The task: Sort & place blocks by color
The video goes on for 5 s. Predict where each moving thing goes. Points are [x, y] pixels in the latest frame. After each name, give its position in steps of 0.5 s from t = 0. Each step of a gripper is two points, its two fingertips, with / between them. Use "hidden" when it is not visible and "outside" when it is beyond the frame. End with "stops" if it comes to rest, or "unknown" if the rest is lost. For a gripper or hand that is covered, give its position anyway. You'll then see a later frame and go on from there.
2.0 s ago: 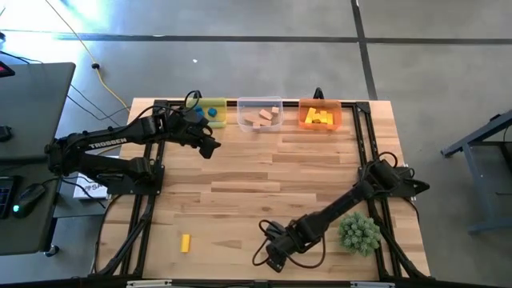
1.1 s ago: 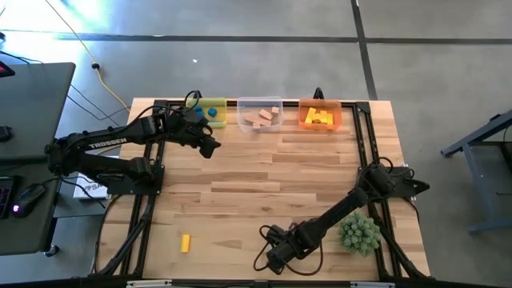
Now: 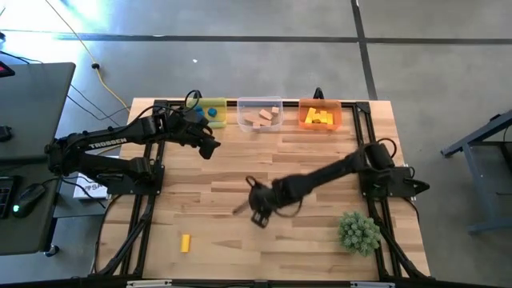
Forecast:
robot's left gripper: [215, 139]/[220, 144] [214, 135]/[219, 141] [215, 132]/[220, 138] [223, 127]/[228, 135] [224, 128]/[230, 135] [218, 130]/[224, 137] [209, 143]/[217, 147] [198, 165]/[209, 168] [190, 191]/[201, 192] [176, 214]/[188, 213] [178, 233]/[190, 233]
robot's right gripper: [259, 210]/[262, 206] [254, 159]/[257, 155] [259, 115]/[262, 112] [261, 116]/[265, 114] [261, 119]/[268, 115] [260, 110]/[266, 105] [264, 88]/[269, 82] [273, 84]/[278, 78] stops

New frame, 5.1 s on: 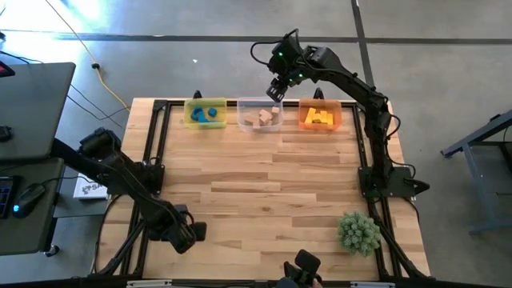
yellow cylinder block: hidden hidden hidden hidden hidden hidden [224, 129] [226, 113] [228, 99] [227, 92] [230, 88]
robot's left gripper: [179, 238]/[191, 238] [179, 243]/[192, 243] [182, 243]/[188, 243] [195, 233]/[199, 234] [207, 196]/[212, 196] [215, 156]/[219, 157] [224, 129]/[227, 131] [229, 106]/[231, 108] [230, 98]/[231, 101] [230, 92]/[230, 95] [234, 89]/[234, 93]
robot's right gripper: [273, 86]/[278, 79] [273, 86]/[278, 79] [273, 86]/[278, 79] [273, 86]/[277, 79] [268, 94]/[271, 87] [269, 96]/[272, 90] [264, 105]/[268, 96] [252, 117]/[255, 107] [234, 110]/[237, 99] [227, 103]/[231, 93] [229, 99]/[230, 95]

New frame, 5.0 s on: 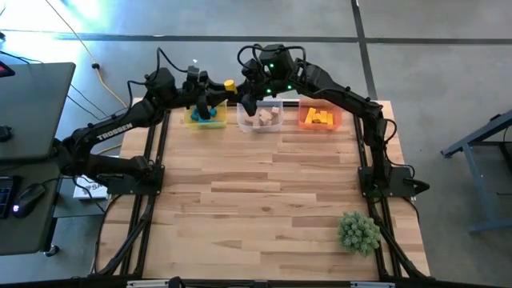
yellow cylinder block: [230, 88] [232, 88] [239, 88] [258, 81] [279, 75] hidden hidden [319, 116] hidden hidden hidden
robot's left gripper: [234, 89]/[234, 93] [234, 86]/[235, 93] [232, 81]/[234, 91] [229, 76]/[231, 85] [225, 69]/[230, 78] [225, 70]/[230, 78] [223, 67]/[229, 76] [224, 71]/[230, 79] [234, 92]/[238, 102] [238, 127]/[239, 137] [217, 139]/[218, 149]
robot's right gripper: [229, 99]/[230, 95] [231, 99]/[232, 95] [236, 96]/[239, 92] [256, 88]/[259, 84] [292, 84]/[296, 81] [310, 110]/[313, 107] [314, 120]/[318, 117] [312, 117]/[319, 112] [291, 112]/[296, 107] [265, 129]/[269, 122] [267, 136]/[271, 130]

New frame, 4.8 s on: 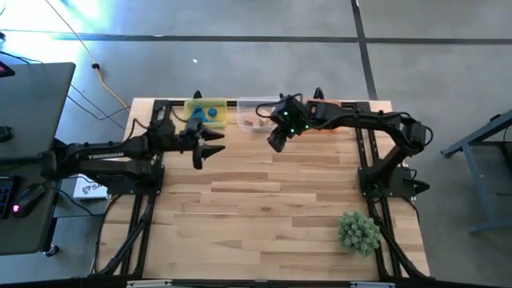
robot's left gripper: [226, 136]/[227, 146] [209, 143]/[209, 153] [203, 141]/[206, 150] stops
robot's right gripper: [268, 139]/[272, 133] [266, 119]/[271, 114] [279, 111]/[283, 105] [308, 127]/[310, 119] [327, 138]/[328, 131] [327, 146]/[328, 140] [324, 150]/[325, 144] stops

